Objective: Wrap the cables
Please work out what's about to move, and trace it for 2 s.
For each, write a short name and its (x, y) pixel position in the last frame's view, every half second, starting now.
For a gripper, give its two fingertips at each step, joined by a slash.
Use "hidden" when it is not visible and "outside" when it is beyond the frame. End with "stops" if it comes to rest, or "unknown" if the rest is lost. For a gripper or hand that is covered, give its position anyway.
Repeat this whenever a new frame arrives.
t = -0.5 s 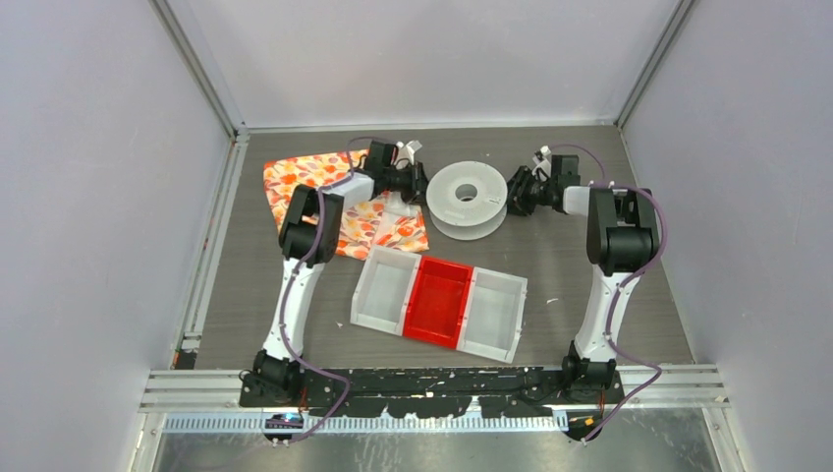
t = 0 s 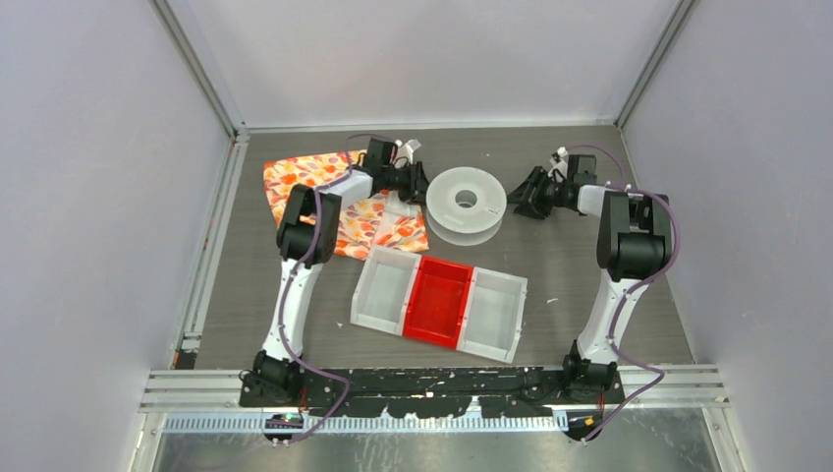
robot's left gripper: (438, 203)/(441, 201) (429, 199)/(437, 197) (408, 181)/(417, 180) (374, 161)/(388, 162) (344, 229)/(359, 227)
robot's right gripper: (504, 202)/(514, 211) (515, 193)/(528, 203) (541, 182)/(559, 193) (581, 180)/(606, 191) (588, 220)/(616, 235)

